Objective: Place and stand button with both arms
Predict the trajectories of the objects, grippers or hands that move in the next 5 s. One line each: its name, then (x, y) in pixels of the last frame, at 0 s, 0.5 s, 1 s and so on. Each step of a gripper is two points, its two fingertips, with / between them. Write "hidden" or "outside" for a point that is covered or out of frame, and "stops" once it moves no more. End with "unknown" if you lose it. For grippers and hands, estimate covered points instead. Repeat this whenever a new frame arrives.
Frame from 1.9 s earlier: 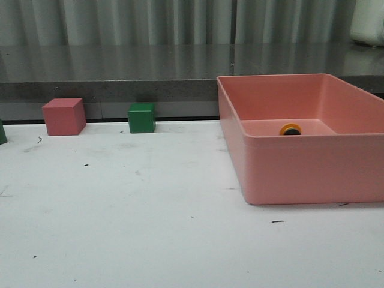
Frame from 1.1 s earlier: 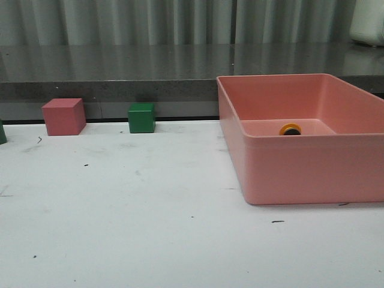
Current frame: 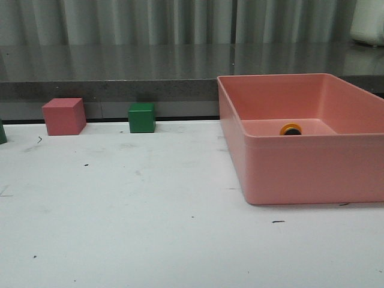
yellow-capped push button: (293, 143) (293, 143) (293, 143) (293, 143) (297, 143) (295, 87) (247, 61) (132, 106) (119, 168) stops
robot's right gripper: outside outside (320, 53)/(366, 58) (285, 117)/(325, 122) (281, 148)/(314, 152) (290, 105)/(313, 108) (246, 34)/(271, 39) (97, 95)/(127, 100) (101, 171)/(127, 173) (96, 169)/(133, 173) (115, 106)/(117, 107)

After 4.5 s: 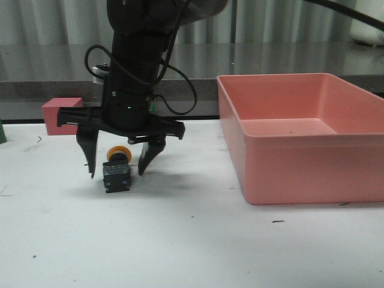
robot's left gripper: outside outside outside outside outside outside outside (89, 98)/(145, 91) (93, 158)/(142, 157) (80, 175)/(128, 169) (82, 179)/(130, 172)
robot's right gripper: (96, 169)/(133, 172) (118, 103)/(119, 103) (248, 14)/(248, 14) outside outside stops

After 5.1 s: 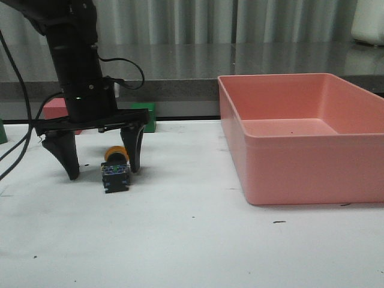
yellow-capped push button: (116, 170) (106, 155) (113, 129) (111, 121) (115, 121) (87, 139) (83, 149) (82, 157) stops
robot's left gripper: (82, 179)/(129, 173) (97, 175)/(118, 172) (115, 128)/(134, 128) (113, 121)/(131, 123) (119, 118)/(136, 123) (91, 137)/(108, 143) (86, 150)/(104, 155) (78, 151)/(106, 159) (73, 113)/(104, 120) (32, 47)/(45, 46) outside

